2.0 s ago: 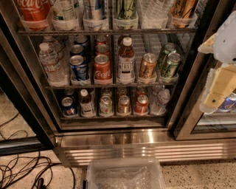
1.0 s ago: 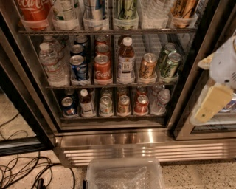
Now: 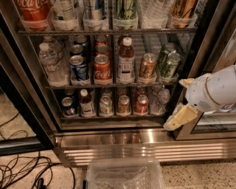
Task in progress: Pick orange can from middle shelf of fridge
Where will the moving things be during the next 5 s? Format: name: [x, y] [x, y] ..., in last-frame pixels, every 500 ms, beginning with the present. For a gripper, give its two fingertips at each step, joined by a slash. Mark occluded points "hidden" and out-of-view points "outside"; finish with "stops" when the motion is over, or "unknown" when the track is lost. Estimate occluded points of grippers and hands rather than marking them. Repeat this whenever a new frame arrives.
robot gripper: [165, 128]/[179, 82] [159, 127]/[175, 83] [145, 124]/[169, 86] [135, 112]/[167, 79] [130, 101]/[170, 76] [130, 94]/[175, 74] [135, 89]/[182, 72] [133, 86]/[176, 71] [135, 81]/[171, 68] [136, 78]/[168, 67] [137, 77]/[165, 67]

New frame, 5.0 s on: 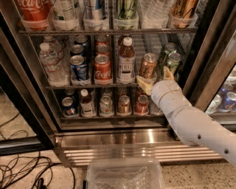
orange LaCroix can: [148, 67] [148, 67] [148, 67] [148, 67] [148, 67] [148, 66] [149, 66] [150, 63] [153, 63] [156, 65] [162, 73]
robot gripper: [137, 77]/[165, 67] [137, 74]/[158, 66] [138, 71]/[159, 64] [138, 69]/[160, 62] [137, 68]/[159, 61] [138, 67]/[159, 61] [138, 67]/[159, 61] [139, 63]/[160, 58] [141, 64]/[163, 57] [144, 67]/[165, 58] [150, 75]/[171, 64]

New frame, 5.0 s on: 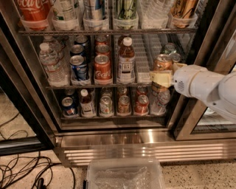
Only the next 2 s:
orange LaCroix can: [162, 73] [166, 76] [165, 78] [150, 88] [135, 99]
robot gripper: [150, 75]/[171, 64] [156, 78]/[175, 68] [155, 80]/[174, 70] [139, 92]/[157, 77] [123, 104]/[139, 85]

